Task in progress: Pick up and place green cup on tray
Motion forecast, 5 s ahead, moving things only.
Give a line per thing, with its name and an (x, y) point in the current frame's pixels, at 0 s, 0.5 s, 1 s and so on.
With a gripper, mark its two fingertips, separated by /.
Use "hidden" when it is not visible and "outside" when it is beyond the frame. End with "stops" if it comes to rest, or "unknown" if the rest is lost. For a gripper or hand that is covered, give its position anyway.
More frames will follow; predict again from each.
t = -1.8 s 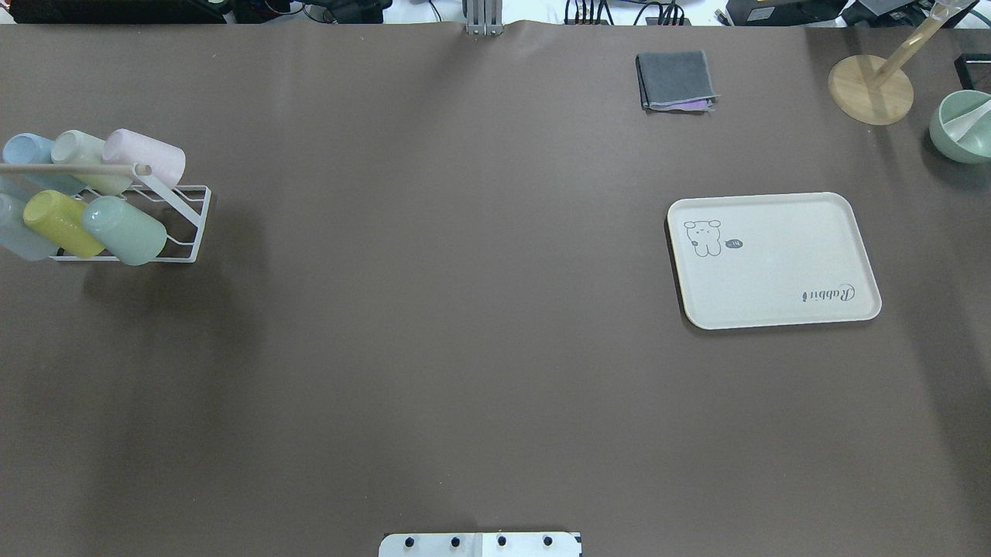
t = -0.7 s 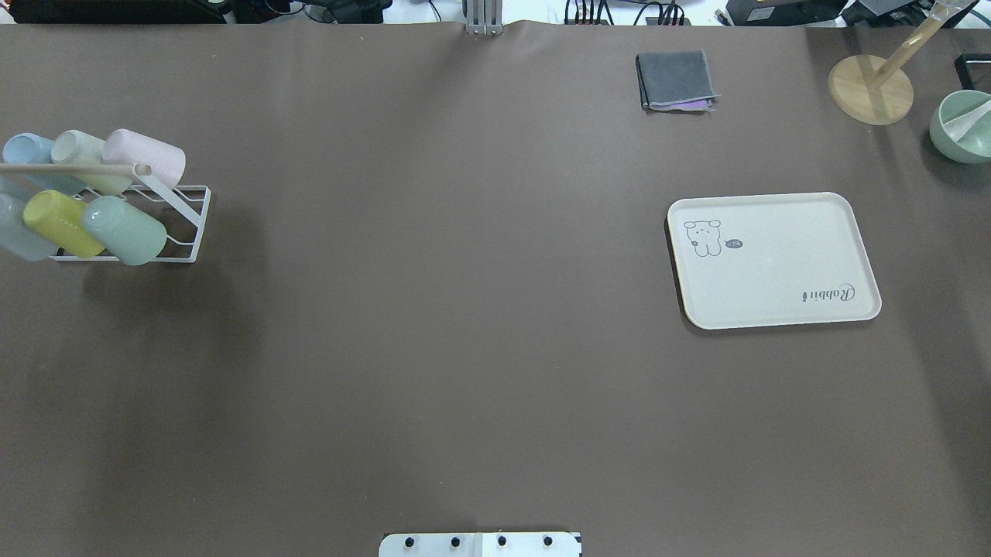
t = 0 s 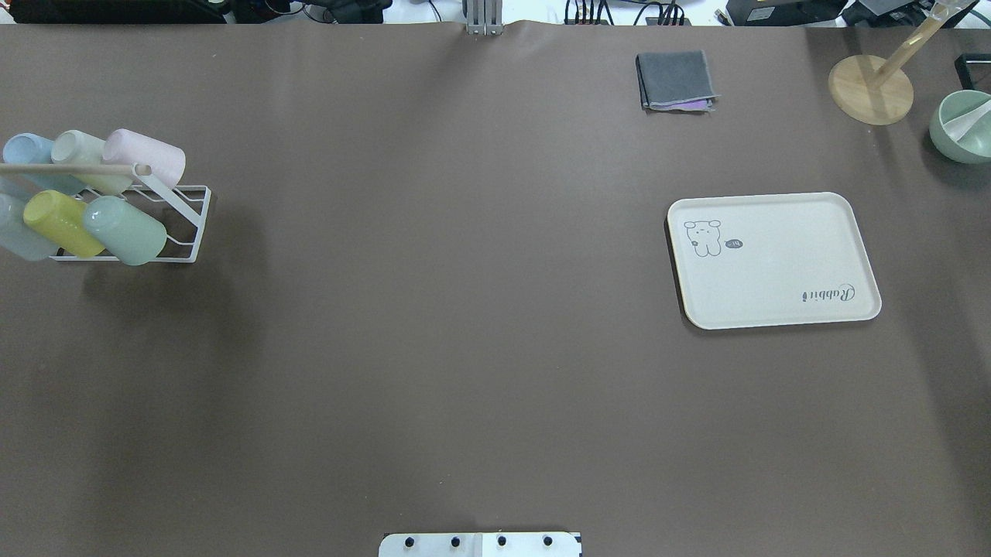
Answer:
robot's left gripper: outside outside outside outside outside outside (2, 252)/(40, 319) (72, 273)/(88, 347) (91, 311)/(85, 380) (106, 311)/(71, 366) (116, 312)/(58, 350)
robot's right gripper: outside outside outside outside outside (962, 273)/outside (884, 255)/(930, 260) (853, 260)/(897, 263) (844, 264)/(876, 265) (849, 265)/(863, 266) (853, 264)/(855, 264)

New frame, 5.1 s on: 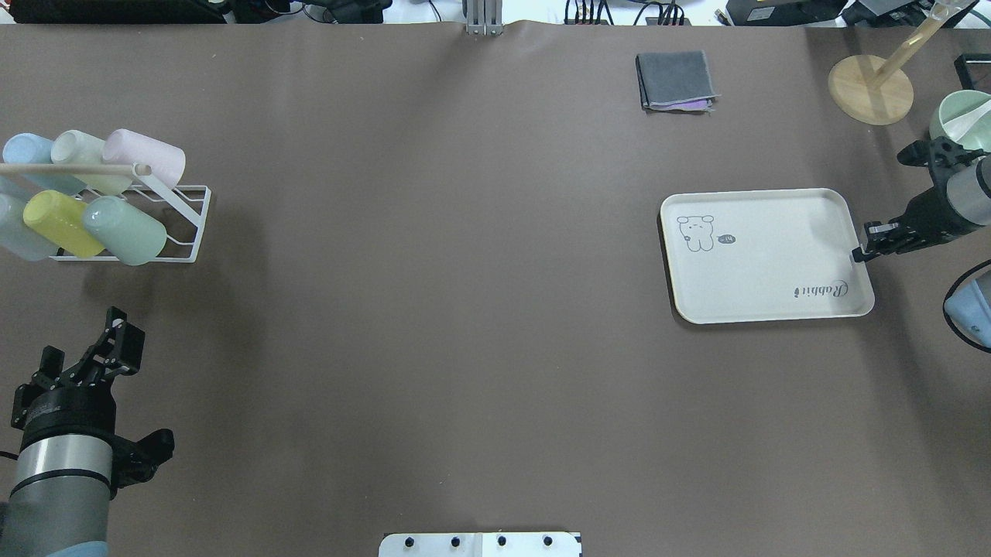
white rabbit-print tray: (765, 255) (715, 255) (596, 268) (504, 279) (464, 277) stops
robot's left gripper: (115, 313)/(56, 349) (114, 321)/(52, 353) (123, 314)/(58, 338) (134, 309)/(65, 325) (138, 305)/(68, 319) (141, 292)/(72, 306) (138, 268)/(70, 284) (149, 253)/(82, 269) (145, 247)/(77, 263) stops
robot's right gripper: (850, 261)/(852, 261) (820, 249)/(822, 249) (705, 265)/(707, 265) (593, 284)/(595, 284) (557, 282)/(559, 282) (552, 278)/(555, 278) (595, 253)/(623, 253) (740, 187)/(792, 184) (968, 210)/outside outside outside

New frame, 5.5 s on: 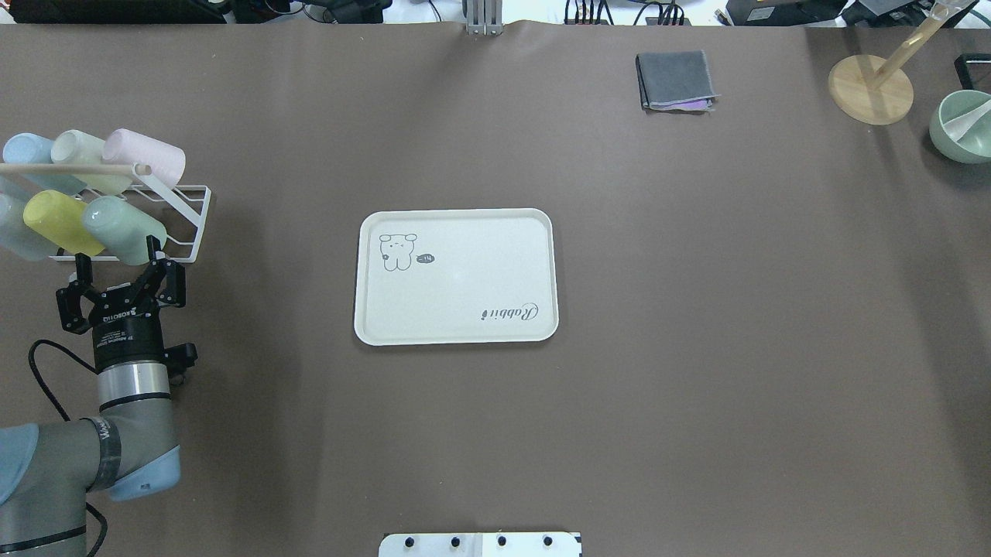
green cup: (125, 231) (124, 230) (122, 229) (122, 229) (117, 227) (115, 224) (116, 220) (118, 215) (118, 209) (113, 194) (95, 175)
robot's left gripper: (148, 238)/(83, 255) (137, 232)/(73, 251) (141, 228)/(78, 247) (143, 224)/(80, 244) (137, 218)/(77, 239) (127, 216)/(83, 231) (130, 212)/(87, 228) (132, 206)/(88, 223) (133, 201)/(88, 216) (133, 187)/(87, 202) (110, 165)/(62, 181)

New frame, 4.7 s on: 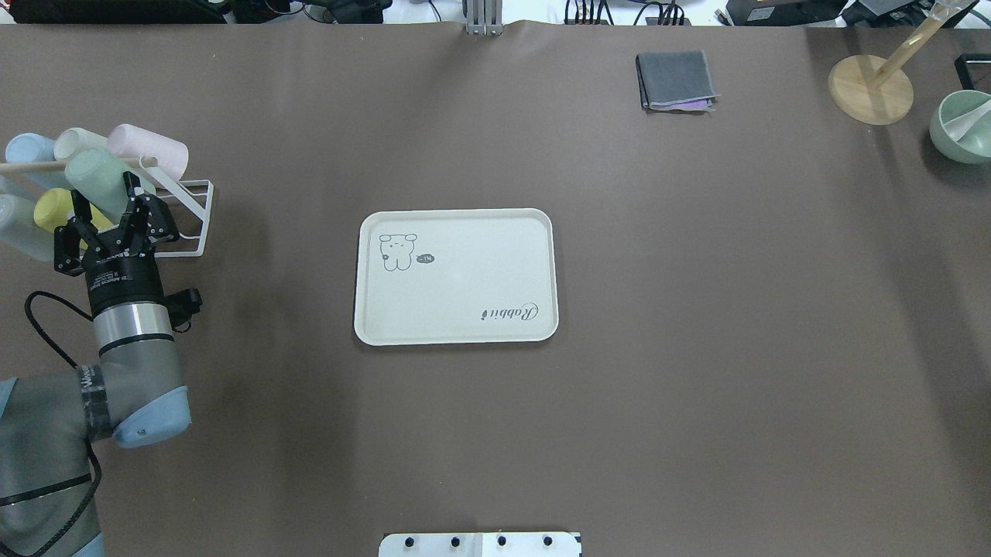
green cup: (110, 186) (86, 169) (81, 158) (93, 149) (120, 154) (165, 184) (209, 224) (254, 237) (317, 229) (388, 213) (456, 199)
robot's left gripper: (127, 178)/(80, 193) (100, 160)/(50, 176) (72, 135)/(22, 155) (85, 123)/(48, 152) (116, 134)/(106, 175) (142, 156)/(159, 206) (186, 212)/(208, 257) (223, 224)/(249, 265) (276, 225)/(305, 263) (353, 213)/(384, 245) (434, 198)/(463, 226)

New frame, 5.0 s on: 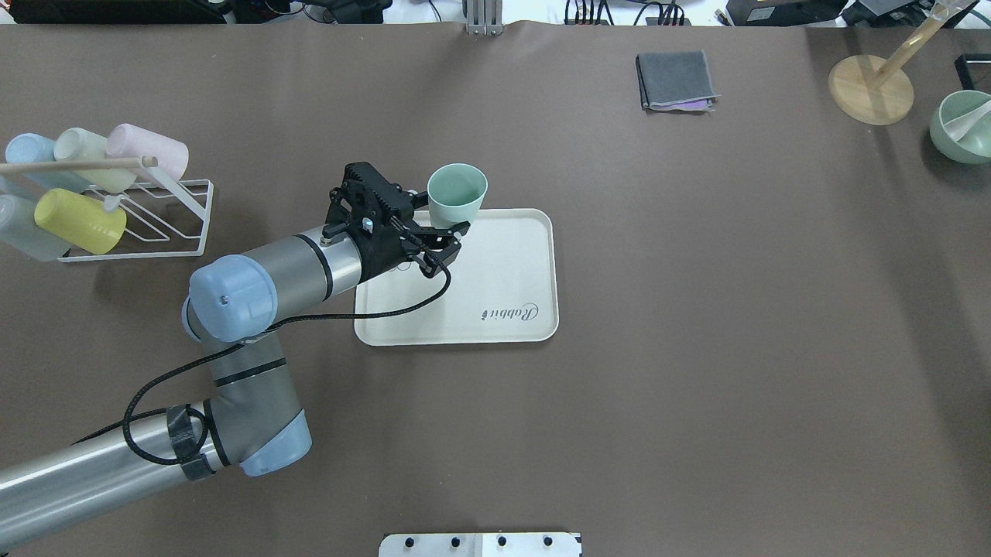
green cup: (455, 198) (459, 216) (460, 236) (459, 246) (458, 254) (453, 260) (451, 261) (442, 272) stops
robot's left gripper: (432, 198)/(461, 226) (438, 213)/(466, 240) (440, 237)/(466, 263) (440, 243)/(466, 270) (439, 254)/(465, 281) (435, 259)/(460, 286) (433, 260)/(458, 287) (418, 255)/(453, 294) (380, 260)/(416, 302) (333, 237)/(374, 282) (269, 156)/(319, 201)

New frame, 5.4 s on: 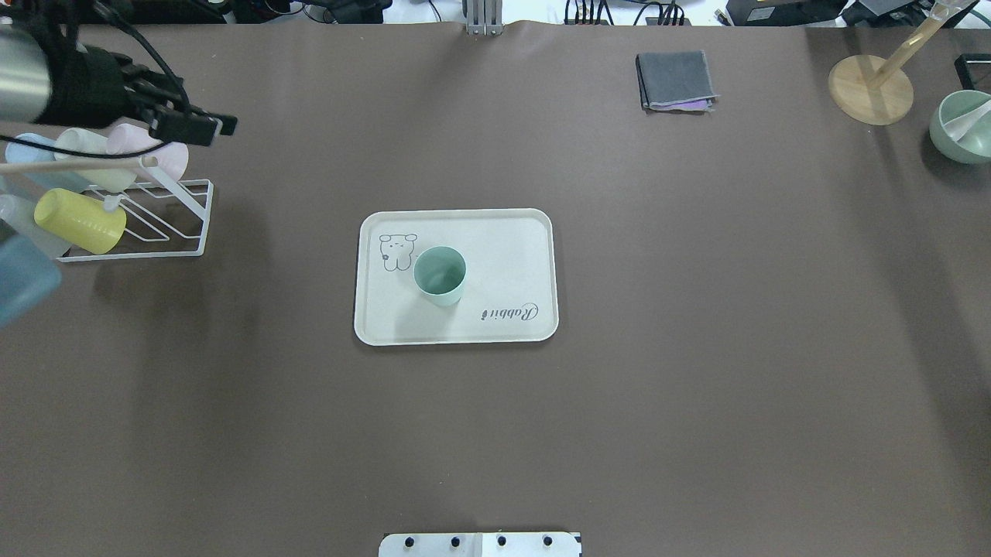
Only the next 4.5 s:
robot's left gripper: (186, 94)/(235, 130) (52, 24)/(101, 46) outside outside outside outside outside outside stops

